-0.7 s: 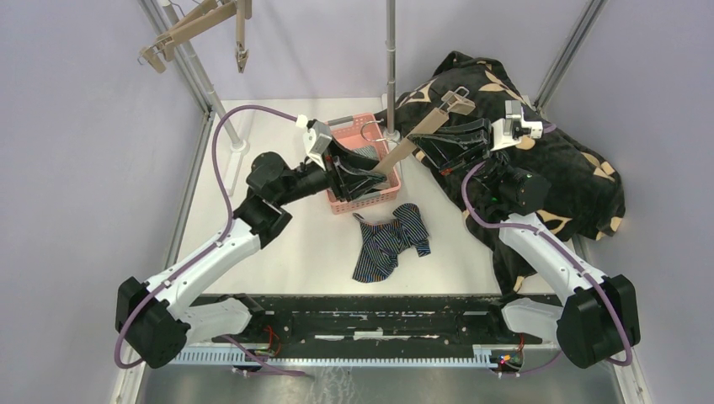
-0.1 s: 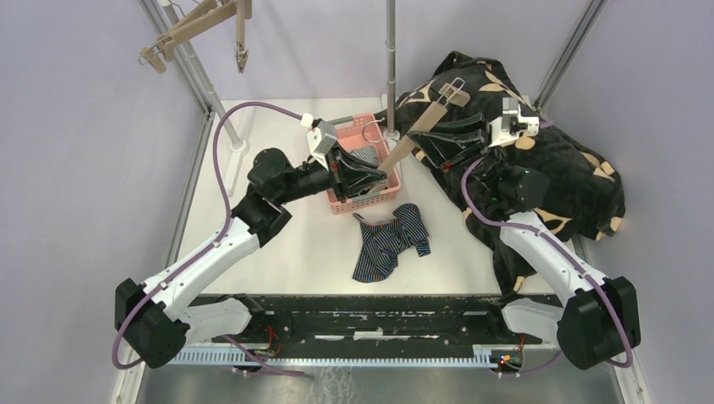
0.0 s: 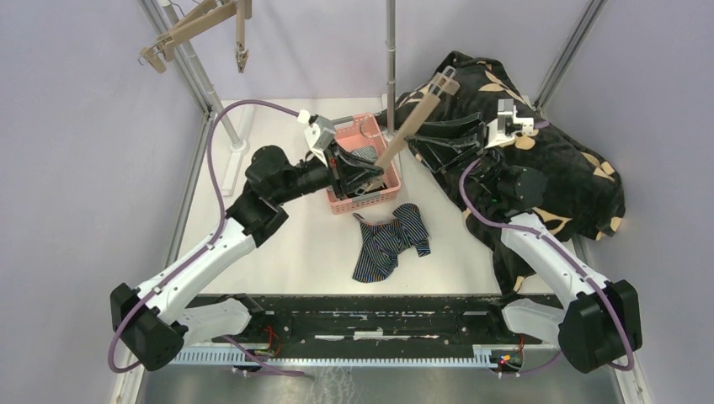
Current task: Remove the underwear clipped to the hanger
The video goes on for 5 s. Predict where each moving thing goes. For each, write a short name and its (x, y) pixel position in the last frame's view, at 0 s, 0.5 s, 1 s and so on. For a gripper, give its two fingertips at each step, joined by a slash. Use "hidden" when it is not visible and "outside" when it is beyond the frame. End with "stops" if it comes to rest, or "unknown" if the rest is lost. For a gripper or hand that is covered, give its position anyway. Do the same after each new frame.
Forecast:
wooden clip hanger: (408, 129) (360, 97) (312, 65) (281, 40) (283, 31) (272, 21) (271, 19) (269, 16) (265, 19) stops
navy striped underwear: (389, 241) (386, 241) (384, 242) (383, 244) (393, 237) (400, 201) (384, 175) (368, 148) (361, 136) (358, 147) (356, 166)
robot's left gripper: (381, 166)/(381, 166) (312, 108)/(312, 108) (273, 92)/(273, 92) (281, 75)/(281, 75) (282, 61)/(282, 61) (271, 41)/(271, 41) (266, 32)/(266, 32) (270, 25)/(272, 24) (266, 29)/(279, 25) (245, 33)/(273, 26) (237, 51)/(266, 47)
robot's right gripper: (408, 135)/(412, 124) (401, 174)/(415, 168) (396, 218)/(419, 214) (401, 218)/(401, 218) (420, 211)/(420, 211) (405, 171)/(405, 171) (379, 136)/(379, 136) (370, 121)/(370, 121) (376, 109)/(376, 109) (358, 122)/(358, 122) (369, 146)/(376, 143)

